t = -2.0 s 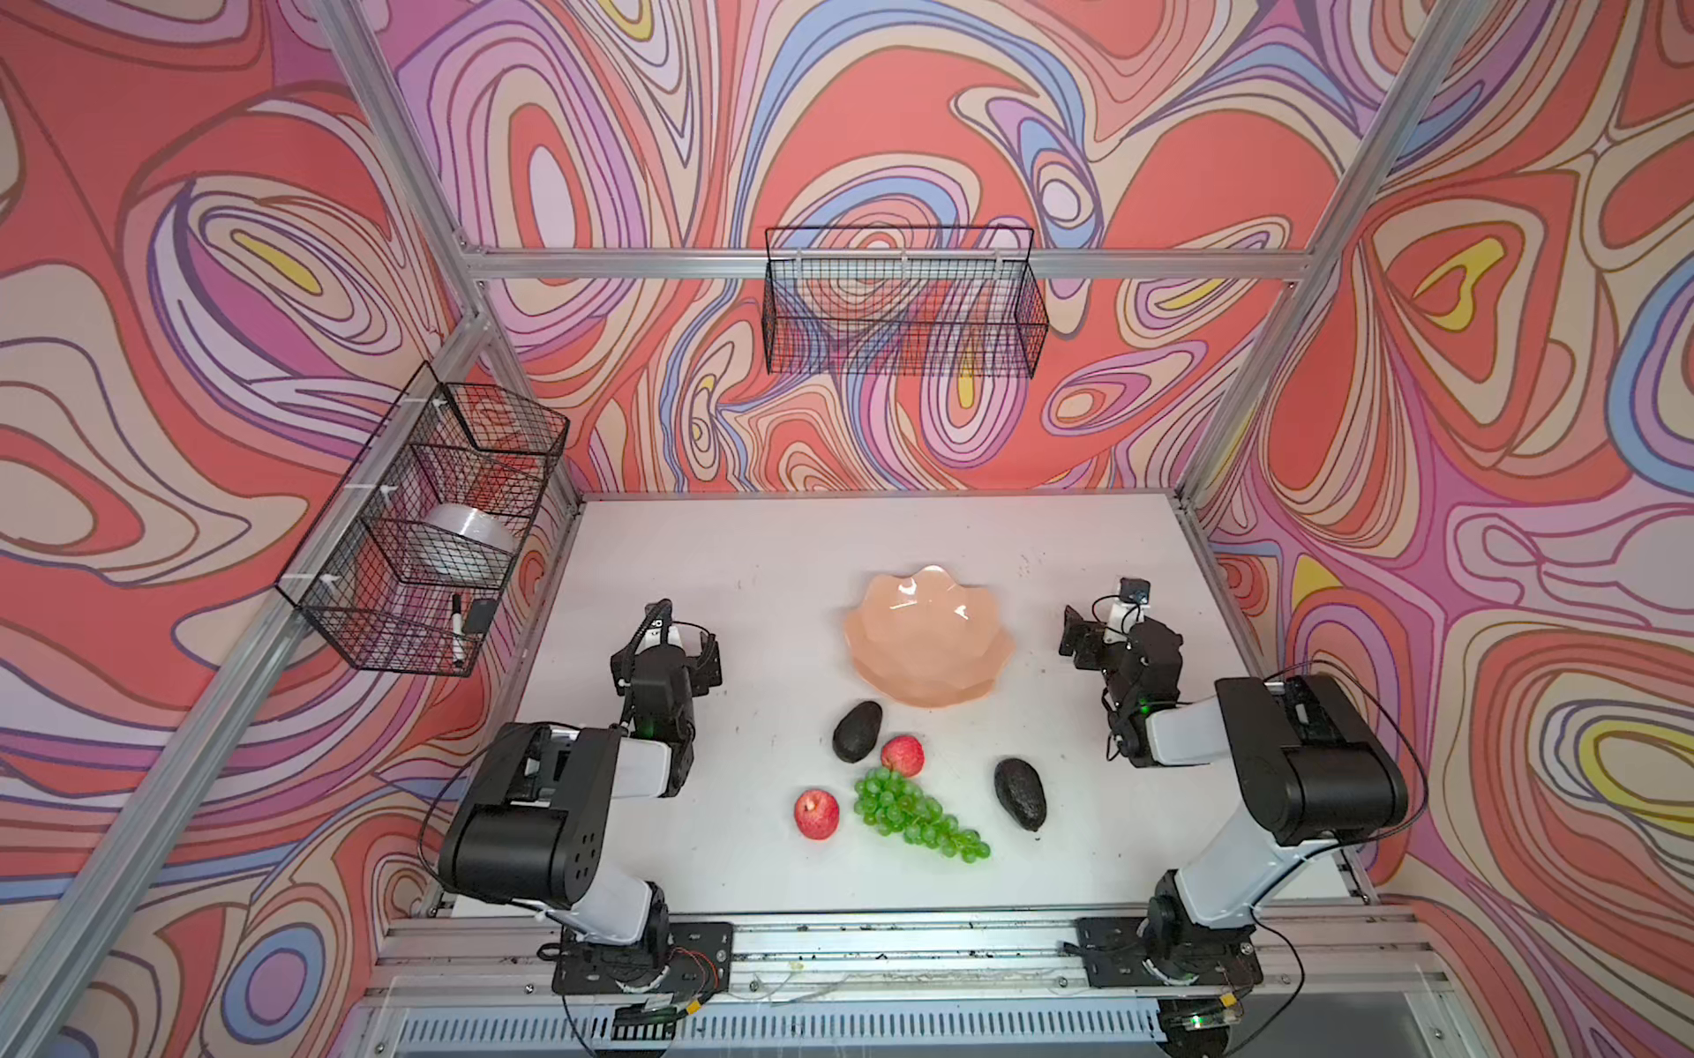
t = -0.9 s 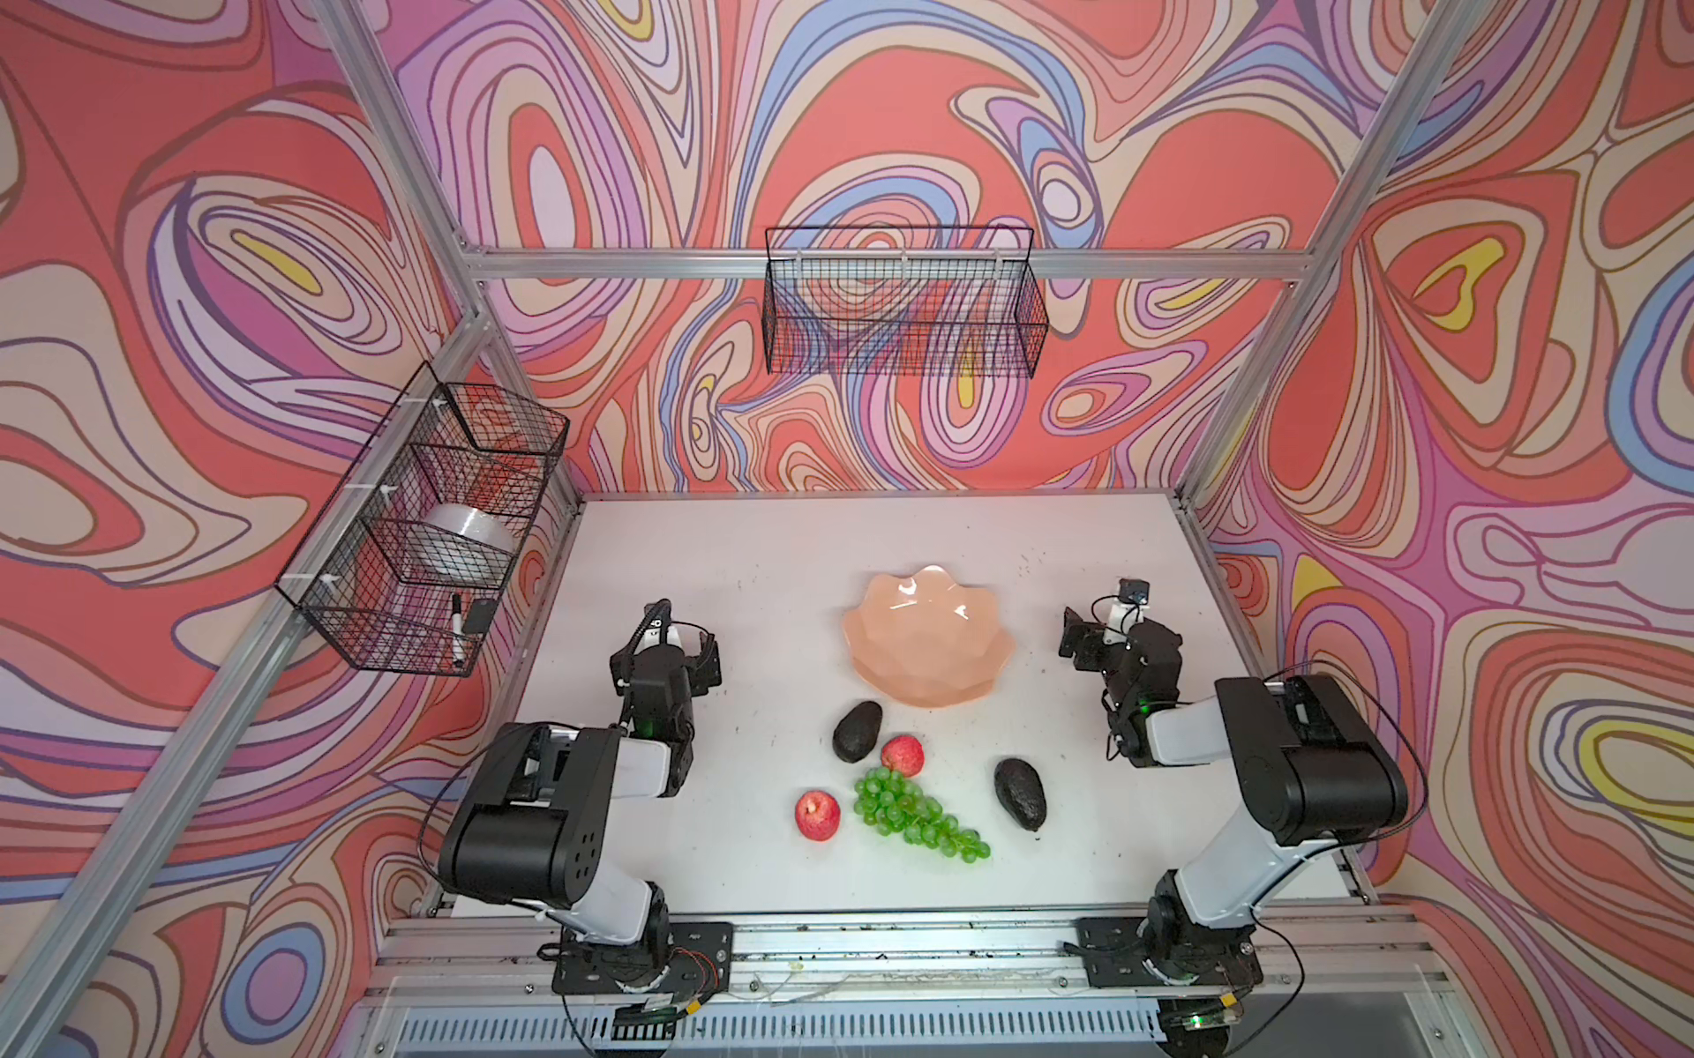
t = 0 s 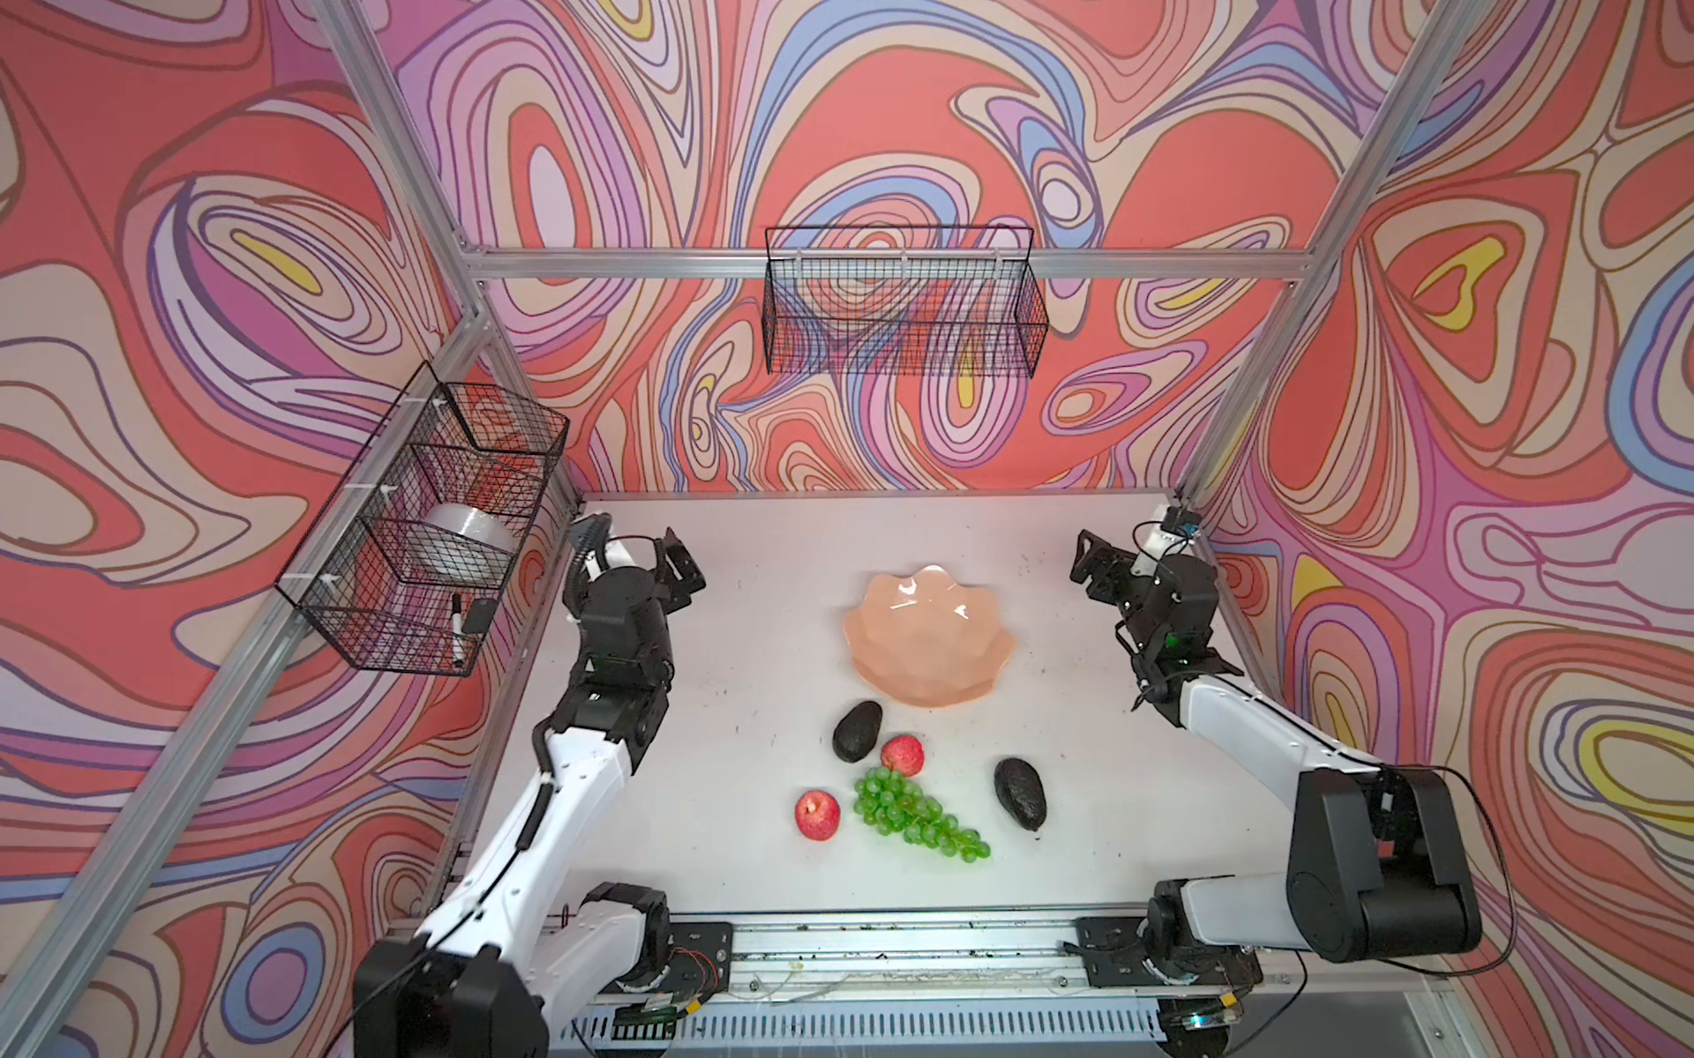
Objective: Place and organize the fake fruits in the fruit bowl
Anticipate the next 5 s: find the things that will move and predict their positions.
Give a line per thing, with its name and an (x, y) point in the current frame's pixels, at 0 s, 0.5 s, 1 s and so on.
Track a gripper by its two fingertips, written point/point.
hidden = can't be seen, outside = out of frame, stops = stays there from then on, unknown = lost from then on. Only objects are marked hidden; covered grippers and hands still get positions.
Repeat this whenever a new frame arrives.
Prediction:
dark avocado: (1019, 791) (1019, 791) (1011, 759) (1003, 727) (971, 677) (913, 630) stops
robot's left gripper: (600, 564)/(671, 535) (597, 634)/(669, 603) (597, 647)/(668, 614) (596, 650)/(667, 615) (595, 658)/(665, 623) (592, 677)/(664, 642) (648, 706)/(703, 675) (742, 762)/(796, 746) (773, 812)/(833, 803) (779, 815)/(826, 810) (824, 709)/(860, 708)
robot's right gripper: (1080, 535)/(1137, 552) (1022, 647)/(1075, 653) (989, 756)/(1044, 758) (999, 783)/(1038, 784) (944, 649)/(983, 646) (900, 632)/(933, 626) (898, 637)/(932, 631) (902, 596)/(952, 593) (937, 588)/(993, 589) (945, 590)/(1003, 592) (955, 598)/(1012, 601)

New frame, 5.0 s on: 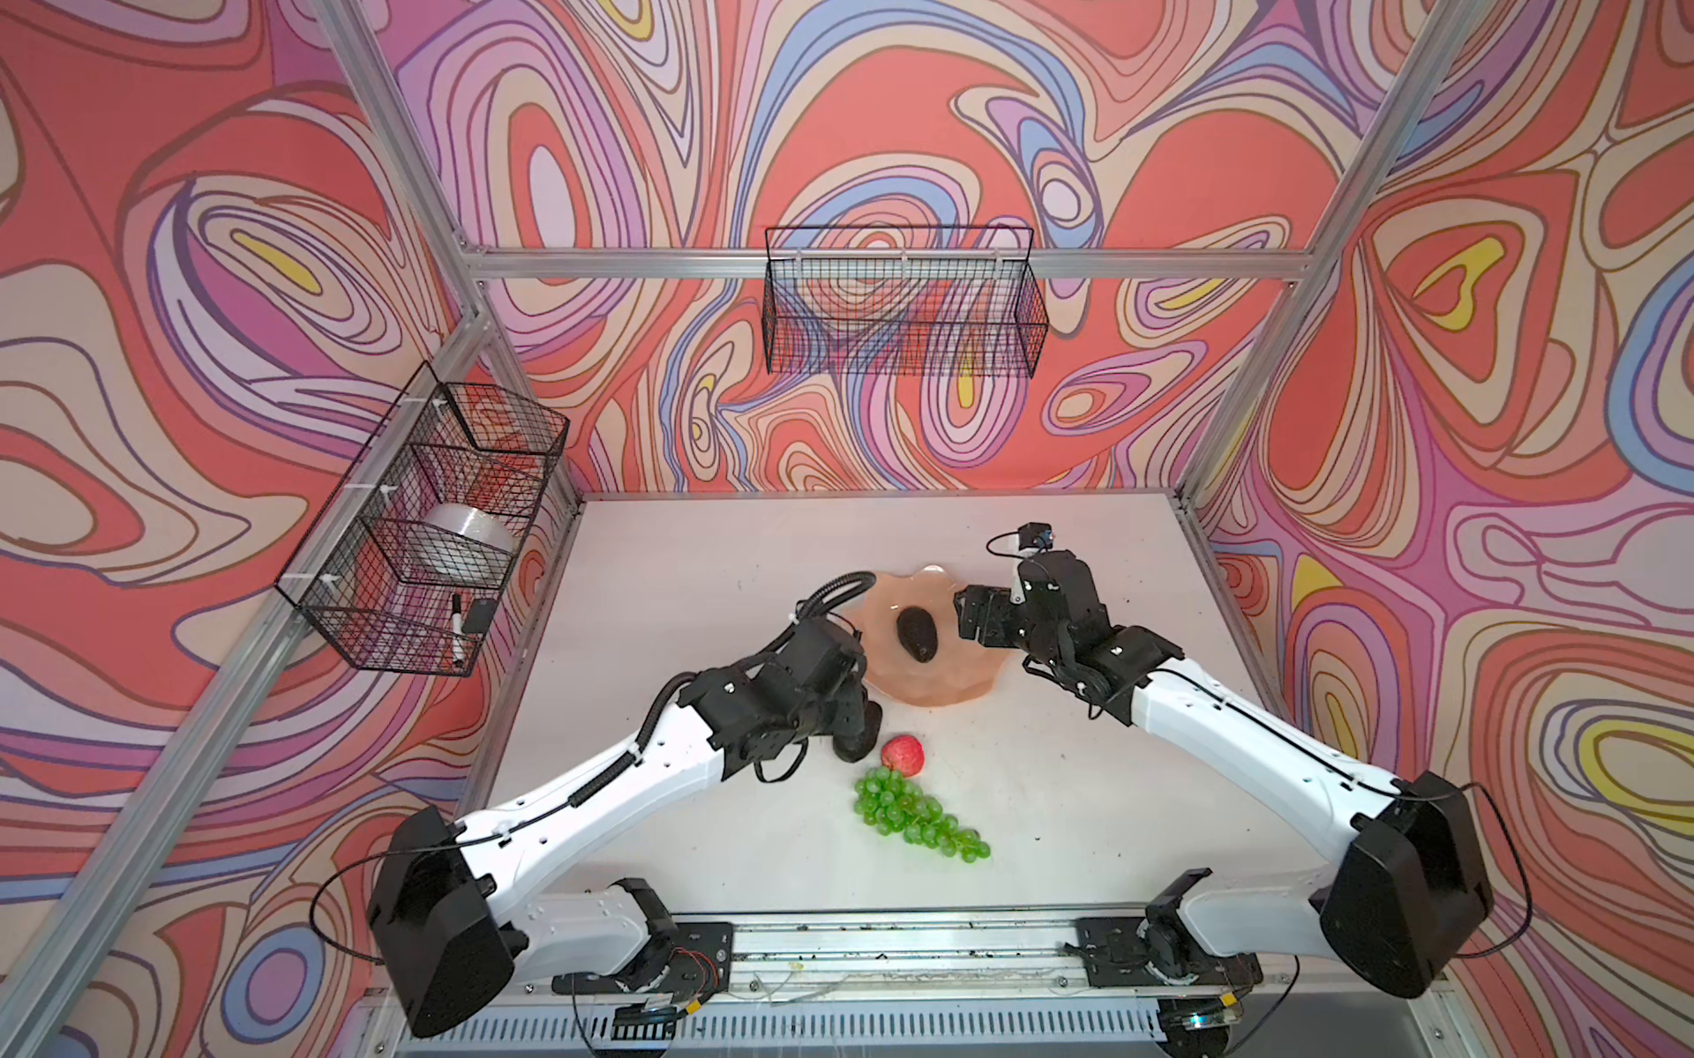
red apple: (903, 754) (903, 754) (903, 754) (903, 754) (903, 754) hidden hidden hidden hidden (956, 622) (956, 620)
robot's left gripper: (827, 699)/(862, 697) (890, 628)/(922, 631) (884, 649)/(922, 651) (875, 632)/(922, 633) (707, 634)/(778, 618) (647, 688)/(718, 658) (658, 686)/(731, 659) (665, 686)/(738, 660) (669, 694)/(741, 670) (707, 707)/(778, 695) (769, 724)/(830, 726)
robot's right gripper: (956, 597)/(1014, 601) (988, 605)/(1048, 612) (992, 617)/(1052, 625) (981, 630)/(1036, 635) (896, 738)/(950, 733) (882, 747)/(931, 745) (905, 744)/(936, 744) (992, 662)/(1024, 668) (951, 590)/(978, 593) (935, 599)/(966, 601) (933, 562)/(981, 567)

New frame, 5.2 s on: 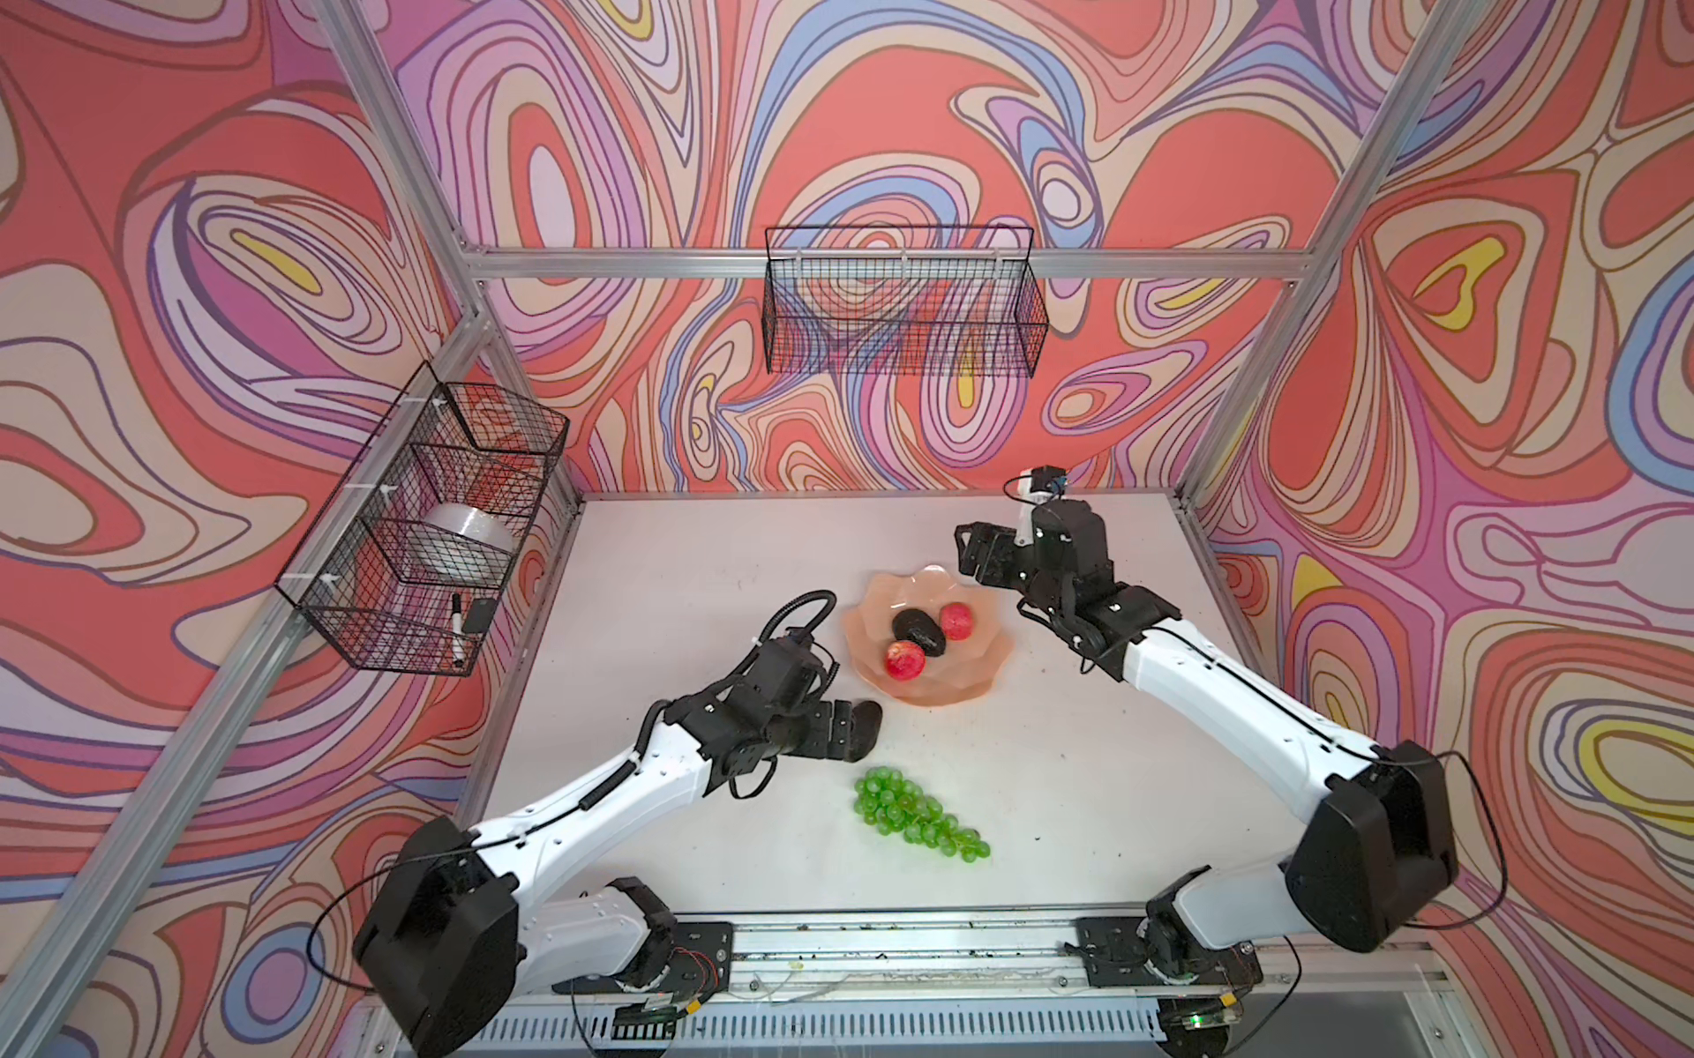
dark avocado: (858, 730) (858, 730) (859, 712) (852, 685) (937, 653) stops
robot's left gripper: (793, 721)/(853, 727) (816, 729)/(876, 738) (832, 729)/(866, 732) (836, 676)/(871, 682) (925, 644)/(957, 654) (939, 650)/(969, 661) (933, 648)/(973, 663) (875, 586)/(928, 596) (697, 622)/(771, 609) (690, 635)/(763, 620) (689, 637)/(761, 621)
robot's right gripper: (958, 532)/(1008, 540) (986, 578)/(1040, 589) (991, 588)/(1049, 598) (993, 588)/(1052, 600) (1012, 603)/(1071, 618) (1013, 617)/(1072, 633) (1014, 617)/(1074, 632) (988, 639)/(1042, 644) (888, 768)/(936, 740) (862, 809)/(908, 775) (863, 808)/(900, 782)

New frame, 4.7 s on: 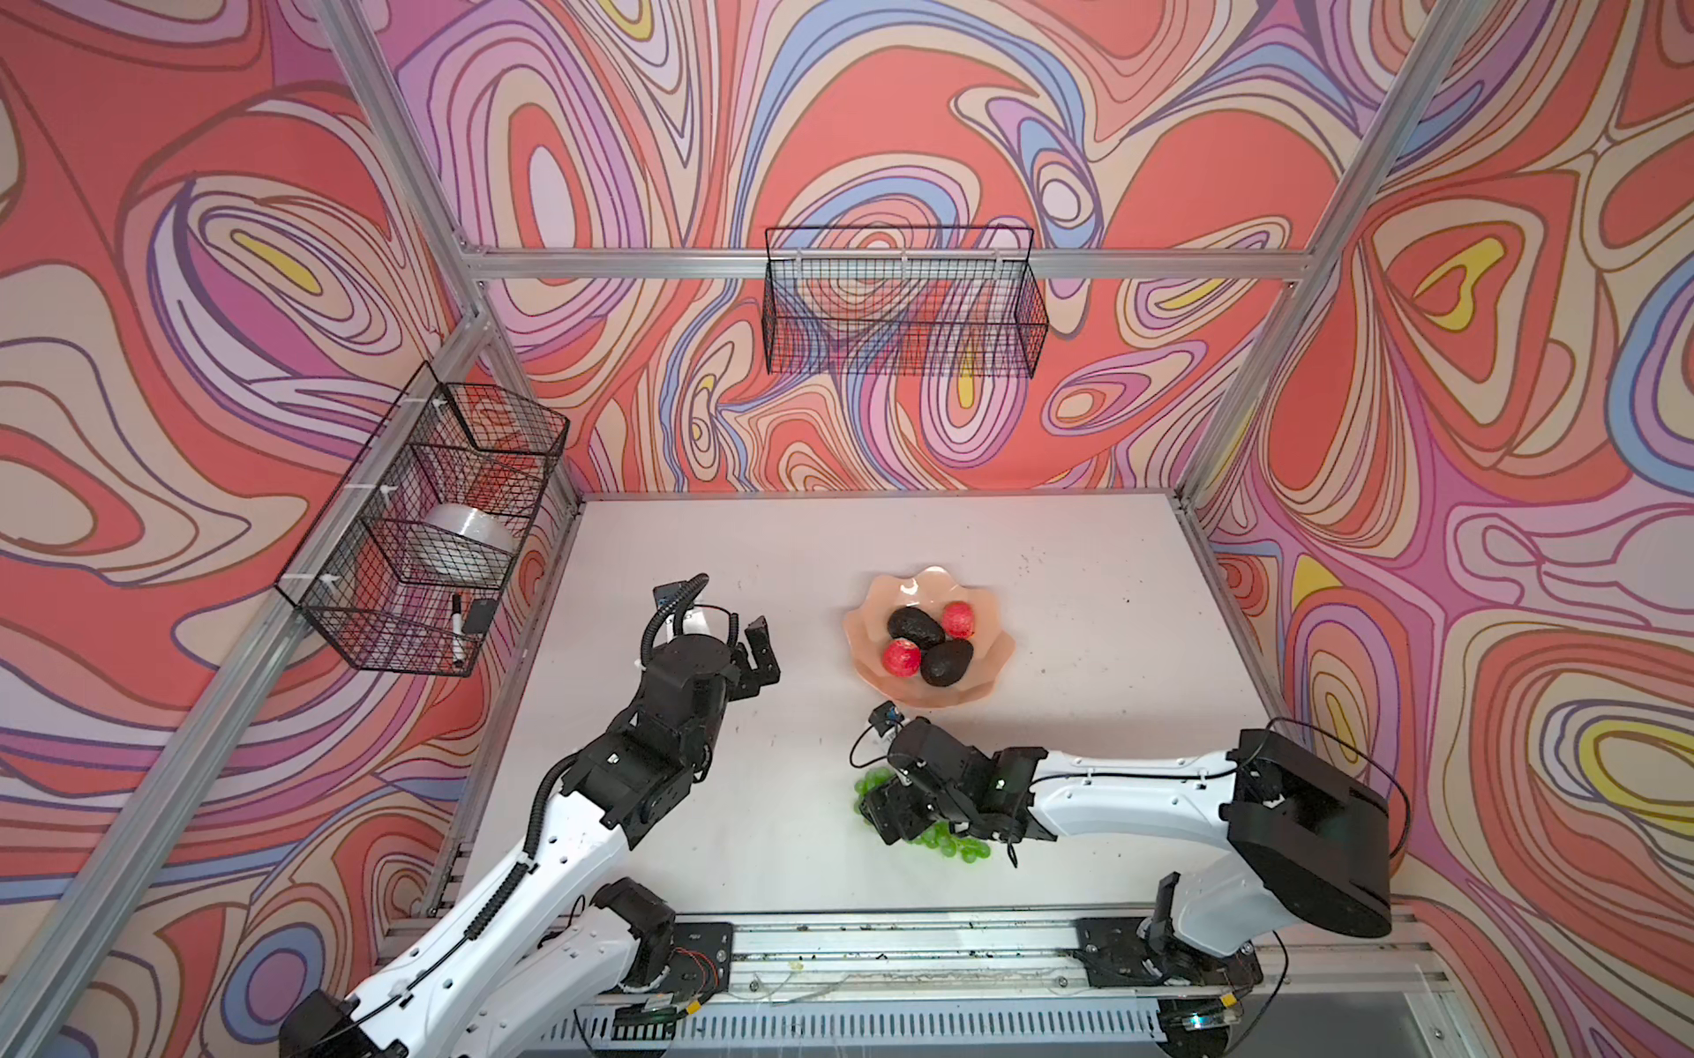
bunch of green grapes: (916, 815) (914, 813) (910, 787) (929, 695) (942, 640) (936, 646) stops
robot's left gripper: (689, 637)/(762, 621) (688, 637)/(760, 622) (676, 638)/(749, 621) (669, 640)/(744, 623) (664, 643)/(740, 626) (659, 644)/(735, 627) (651, 644)/(728, 627) (604, 693)/(678, 673) (624, 668)/(687, 658) (641, 649)/(706, 643) (641, 644)/(707, 638)
robot's right gripper: (861, 810)/(906, 777) (865, 800)/(891, 782) (870, 781)/(884, 772) (901, 665)/(916, 662) (916, 609)/(932, 608) (902, 611)/(928, 610) (900, 587)/(945, 585) (1059, 598)/(1119, 610) (1094, 626)/(1157, 641) (1086, 619)/(1147, 630) (1083, 602)/(1144, 614)

